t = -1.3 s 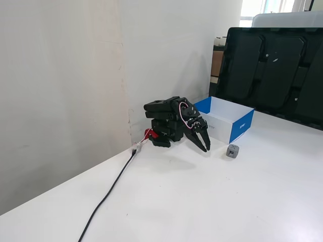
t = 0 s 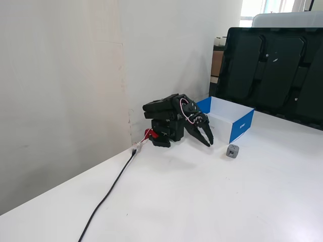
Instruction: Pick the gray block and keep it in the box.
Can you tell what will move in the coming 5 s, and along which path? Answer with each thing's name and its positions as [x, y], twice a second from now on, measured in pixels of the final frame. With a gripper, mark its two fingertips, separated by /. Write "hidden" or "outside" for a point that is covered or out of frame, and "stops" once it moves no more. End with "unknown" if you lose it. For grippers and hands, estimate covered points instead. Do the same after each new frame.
gray block: [233, 151] [233, 151] [233, 151] [233, 151] [233, 147] [233, 136] [233, 125] hidden hidden hidden hidden
black robot gripper: [209, 147]/[212, 144] [215, 133]/[226, 127] [219, 128]/[238, 121] [221, 141]/[246, 138] [223, 149]/[248, 149] [225, 139]/[244, 139] [227, 130]/[240, 130] [224, 114]/[239, 107] [223, 103]/[237, 93] [229, 106]/[234, 104] [227, 110]/[230, 108]

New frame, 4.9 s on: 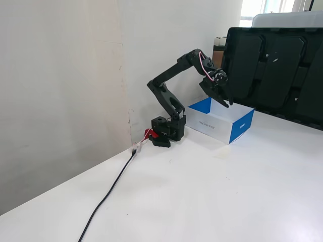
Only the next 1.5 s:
black robot gripper: [228, 107]/[232, 105] [222, 123]/[225, 120] [215, 138]/[218, 136] [211, 148]/[214, 145]

